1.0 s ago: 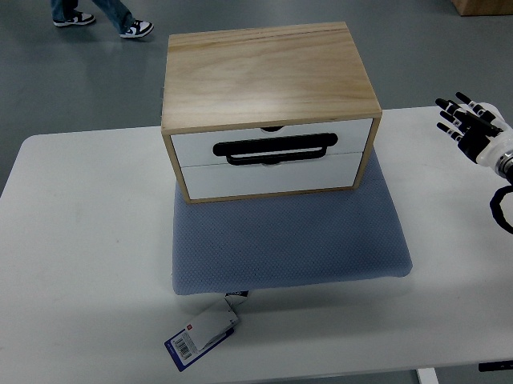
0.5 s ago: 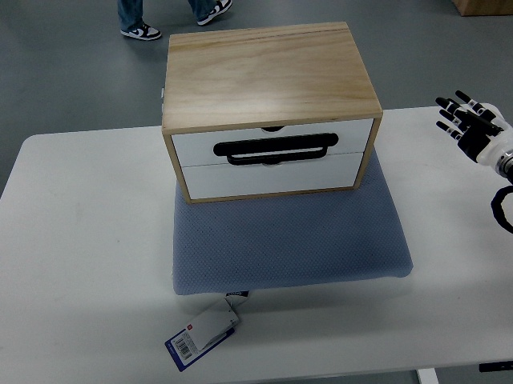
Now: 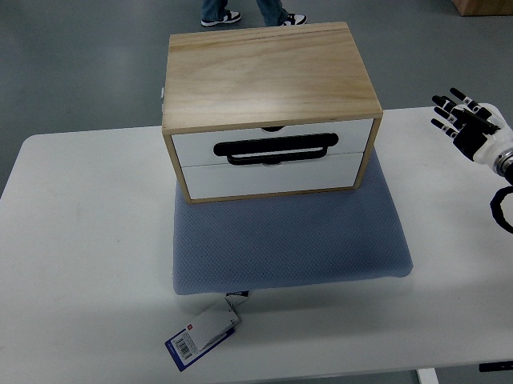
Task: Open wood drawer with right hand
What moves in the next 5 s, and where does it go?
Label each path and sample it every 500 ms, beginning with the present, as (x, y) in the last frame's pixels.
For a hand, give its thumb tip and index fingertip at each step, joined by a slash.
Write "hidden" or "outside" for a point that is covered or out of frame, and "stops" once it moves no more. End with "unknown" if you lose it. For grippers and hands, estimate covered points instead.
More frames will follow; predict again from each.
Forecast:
black and white robot hand: (434, 98)/(452, 90) (442, 97)/(460, 88) (450, 94)/(469, 84) (466, 84)/(486, 72) (492, 37)/(505, 21) (492, 10)/(504, 2) outside outside outside (305, 149)/(250, 105) (297, 171)/(252, 130)

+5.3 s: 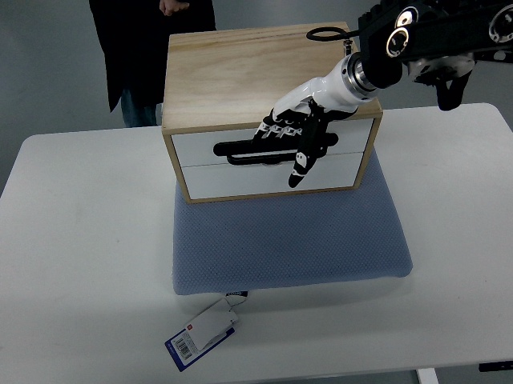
white-fronted wooden drawer with black handle: (273, 144) (273, 144) (273, 145) (275, 152) (277, 162) (279, 170) stops
black and white robot hand: (292, 185)/(253, 146) (292, 188)/(256, 147) (292, 192)/(260, 149) (299, 205)/(263, 163) (310, 223)/(266, 186) (320, 239)/(269, 204) (321, 225)/(266, 187) (310, 162)/(251, 116) outside outside (438, 32)/(457, 15)

